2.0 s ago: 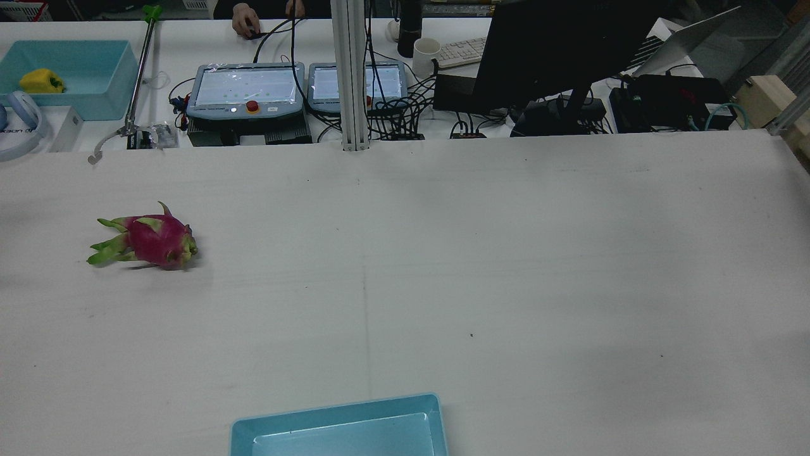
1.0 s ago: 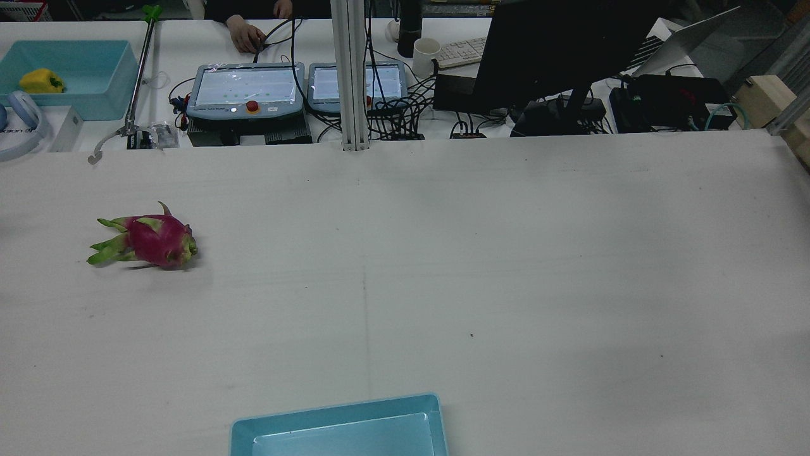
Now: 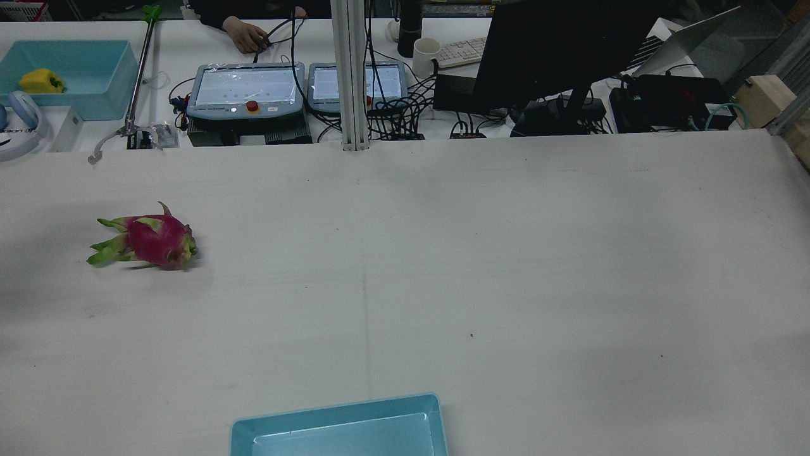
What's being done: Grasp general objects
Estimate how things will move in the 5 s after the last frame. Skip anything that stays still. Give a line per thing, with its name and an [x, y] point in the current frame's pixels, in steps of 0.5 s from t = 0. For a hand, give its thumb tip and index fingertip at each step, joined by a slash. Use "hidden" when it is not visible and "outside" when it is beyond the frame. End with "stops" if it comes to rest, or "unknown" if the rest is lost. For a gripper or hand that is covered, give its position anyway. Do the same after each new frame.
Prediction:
five-fingered robot hand: outside outside [126, 260]/[173, 151] [132, 269]/[178, 168] [132, 273]/[179, 176] [134, 278]/[180, 183] [140, 282]/[185, 189] [144, 281]/[189, 190] [146, 280]/[189, 193] [149, 279]/[168, 207] [160, 284]/[166, 219]

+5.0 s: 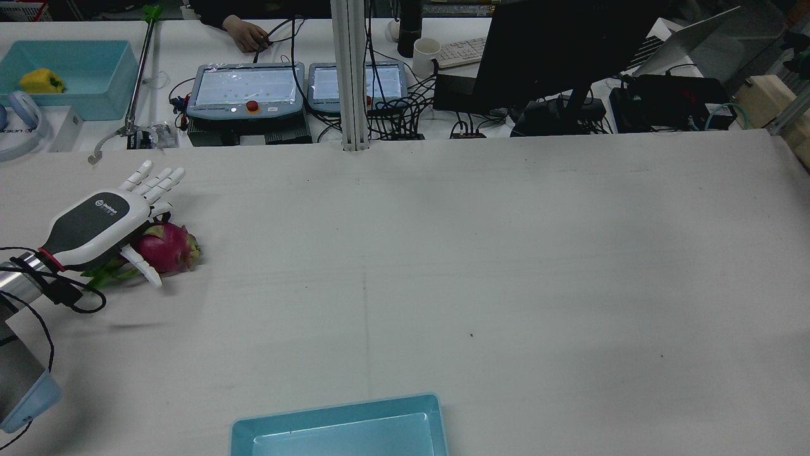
pink dragon fruit: [156, 250] [159, 255] [172, 245] [175, 267] [177, 291] [182, 316] [202, 347] [215, 377] [229, 398] [245, 418] [277, 446]
five-fingered robot hand: [159, 284]/[166, 219] [162, 292]/[170, 224] [183, 272]/[182, 213] [183, 297]/[191, 235] [183, 323]/[201, 258] [184, 351]/[212, 281] [197, 390]/[236, 310] [208, 421]/[248, 337] [220, 442]/[265, 361] [237, 455]/[281, 383] [260, 455]/[311, 417]

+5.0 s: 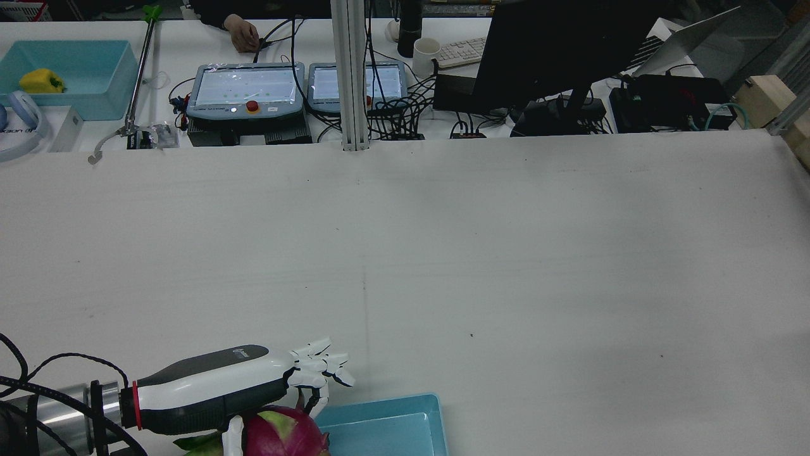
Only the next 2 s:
pink dragon fruit: [276, 446] [287, 447] [295, 447] stops
five-fingered robot hand: [259, 455]/[310, 417] [269, 455]/[320, 417] [271, 455]/[330, 418] stops

